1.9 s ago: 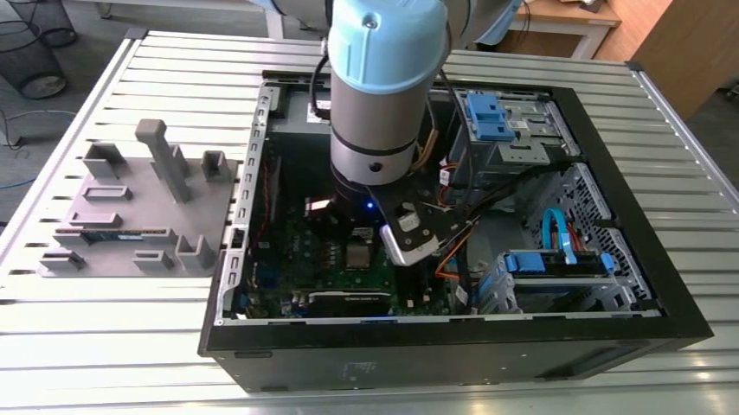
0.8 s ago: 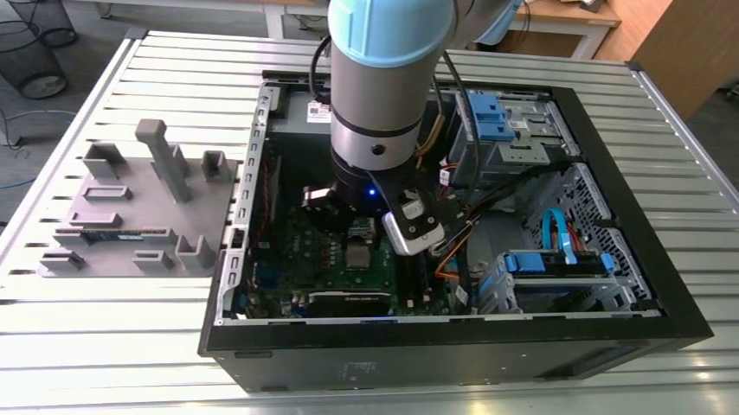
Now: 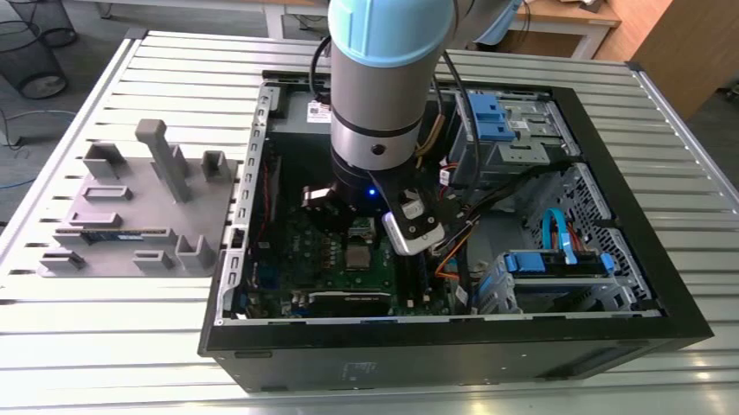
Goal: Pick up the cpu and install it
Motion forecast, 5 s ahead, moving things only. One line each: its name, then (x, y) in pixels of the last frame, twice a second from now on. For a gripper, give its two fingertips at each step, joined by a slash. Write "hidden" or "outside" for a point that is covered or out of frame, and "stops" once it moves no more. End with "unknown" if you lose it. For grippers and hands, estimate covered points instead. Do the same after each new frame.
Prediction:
gripper: (379, 246)/(350, 246) (376, 246)/(353, 247) (367, 247)/(362, 247) (365, 247)/(365, 247) (366, 246)/(365, 246) (374, 245)/(374, 245) (385, 243)/(385, 243) stops

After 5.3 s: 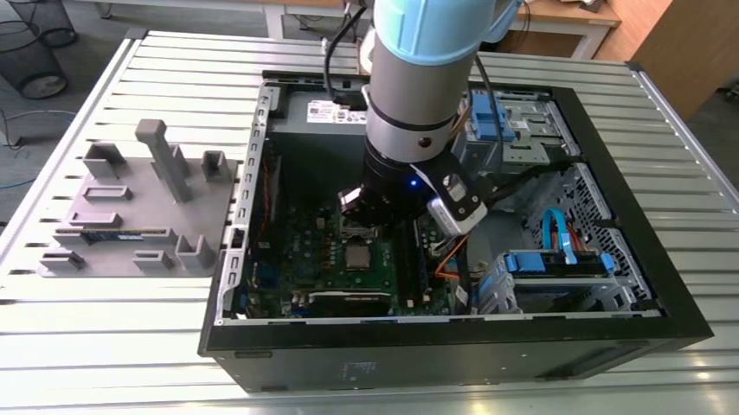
gripper: (390, 237)/(389, 237) (390, 232)/(390, 232) (394, 228)/(394, 228) (397, 223)/(397, 223) (396, 223)/(396, 223) (396, 223)/(396, 224) (397, 220)/(397, 220) (397, 215)/(396, 215) (396, 213)/(396, 213) stops

